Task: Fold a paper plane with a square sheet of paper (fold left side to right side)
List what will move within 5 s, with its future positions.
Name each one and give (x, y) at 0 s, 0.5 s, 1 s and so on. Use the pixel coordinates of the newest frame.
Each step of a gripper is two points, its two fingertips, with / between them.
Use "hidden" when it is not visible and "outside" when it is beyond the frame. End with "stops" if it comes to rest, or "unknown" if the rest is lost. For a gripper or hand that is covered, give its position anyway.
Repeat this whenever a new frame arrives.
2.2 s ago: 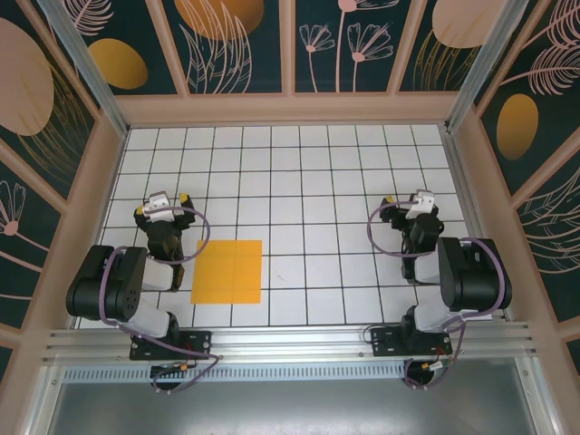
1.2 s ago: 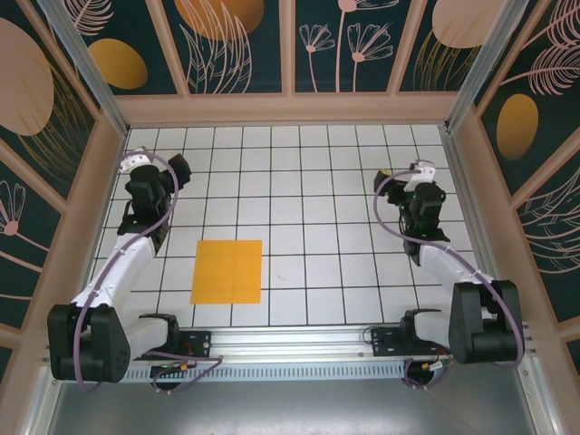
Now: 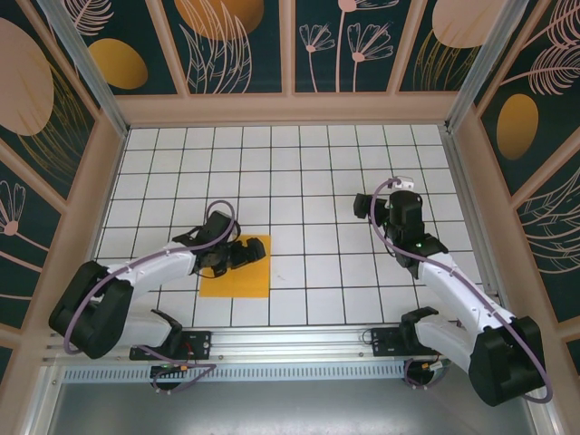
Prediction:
orange square paper sheet: (237, 266) (262, 243) (281, 221) (282, 220) (282, 220) (282, 220) (284, 220) (288, 220) (314, 203) (317, 183) (302, 175)
robot's left gripper: (235, 266)/(261, 255) (260, 243)/(285, 232) (279, 221)/(302, 209) (277, 211)/(301, 201) (257, 227)/(281, 217) (258, 235)/(282, 225) (259, 234)/(283, 224) (260, 235)/(284, 226) (233, 207)/(255, 195) (251, 172)/(265, 175) (272, 170)/(275, 181)
robot's right gripper: (363, 196)/(394, 201) (364, 198)/(395, 204) (363, 201)/(394, 207) (349, 201)/(378, 206) (310, 189)/(335, 193) (293, 192)/(316, 194) (287, 199)/(309, 200) (283, 212)/(294, 212) (308, 198)/(315, 199) (315, 173)/(316, 170) (303, 174)/(303, 168)

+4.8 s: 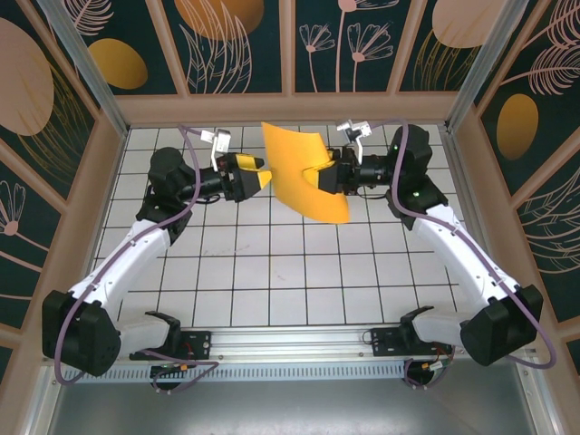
orange square paper sheet: (304, 175) (300, 175) (302, 198) (298, 207) (294, 216) (294, 219) (299, 218) (302, 218) stops
robot's left gripper: (263, 162)/(270, 174) (274, 179)/(274, 179) (274, 201)/(275, 201) (271, 220)/(271, 220) (269, 217)/(270, 217) (269, 218)/(276, 215) (287, 209)/(295, 206) (290, 212)/(298, 208) (291, 213)/(299, 209) (284, 208)/(295, 205) (282, 216)/(296, 212)
robot's right gripper: (305, 174)/(304, 167) (310, 168)/(312, 162) (322, 180)/(339, 181) (326, 199)/(345, 204) (302, 210)/(320, 214) (299, 209)/(317, 214) (300, 207)/(317, 213) (306, 195)/(317, 203) (297, 199)/(303, 205) (305, 203)/(305, 203) (313, 206)/(314, 207)

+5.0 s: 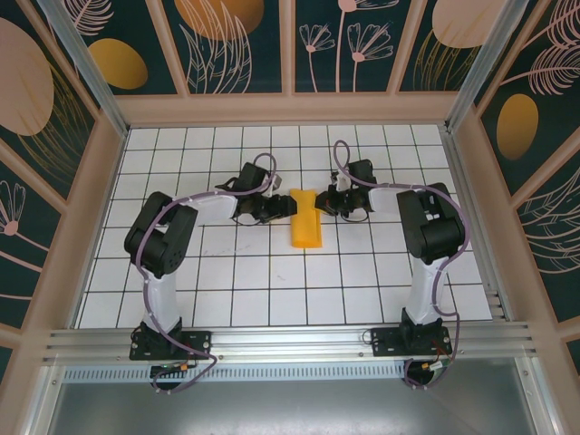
robot's left gripper: (282, 216)/(296, 212) (289, 218)/(300, 215) (289, 219)/(302, 216) stops
robot's right gripper: (313, 206)/(314, 207) (315, 197)/(324, 201) (335, 202)/(348, 208) (336, 206)/(348, 212) (333, 208)/(346, 213) (333, 207)/(346, 213) (326, 209)/(337, 214) (323, 210)/(333, 215) (320, 212)/(323, 213) (316, 220)/(318, 221) (317, 222)/(319, 223)

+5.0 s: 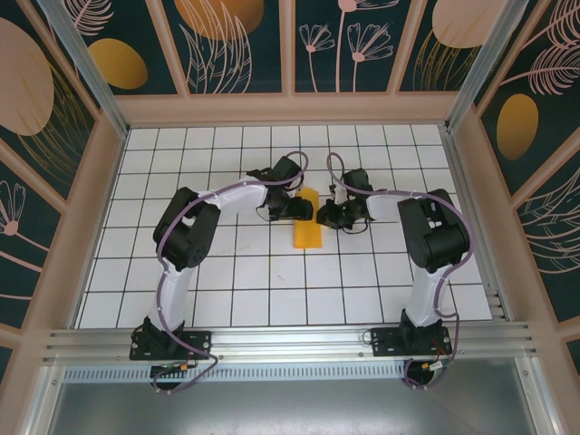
robot's left gripper: (288, 217)/(306, 217) (290, 192)/(305, 191) (298, 216)/(311, 215) (296, 220)/(308, 218) (296, 220)/(308, 218) (296, 220)/(308, 218) (297, 222)/(308, 222) (297, 232)/(310, 233) (291, 224)/(305, 224) stops
robot's right gripper: (317, 222)/(319, 223) (317, 222)/(319, 223) (317, 222)/(319, 223) (316, 221)/(318, 222) (313, 193)/(315, 194) (305, 203)/(307, 204) stops

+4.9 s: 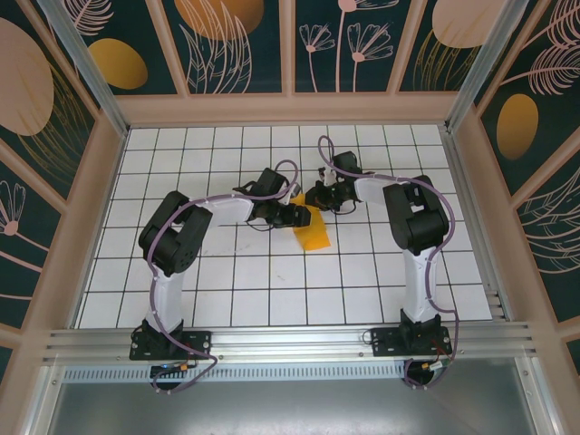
robot's left gripper: (295, 223)/(308, 222) (293, 220)/(306, 220) (287, 218)/(300, 218) (291, 223)/(303, 222) (297, 226)/(308, 227) (296, 232)/(307, 234) (294, 242)/(305, 244) (295, 247)/(307, 251) (295, 256)/(307, 261) (301, 232)/(313, 237) (303, 239)/(315, 243)

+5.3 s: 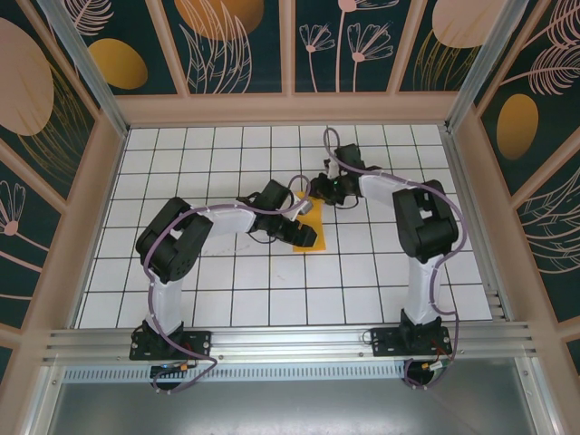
robot's left gripper: (303, 239)/(315, 243) (303, 239)/(315, 242) (303, 238)/(315, 241) (303, 234)/(316, 236) (302, 221)/(316, 223) (298, 214)/(312, 214) (299, 209)/(313, 208) (297, 199)/(311, 198) (288, 188)/(303, 186) (273, 189)/(288, 187) (293, 222)/(307, 221)
robot's right gripper: (307, 194)/(314, 197) (328, 226)/(329, 226) (318, 241)/(319, 241) (319, 242)/(320, 243) (319, 243)/(320, 243) (319, 242)/(320, 243) (318, 242)/(319, 242) (318, 242)/(319, 243) (318, 241)/(319, 242) (323, 222)/(332, 225) (327, 221)/(336, 225)

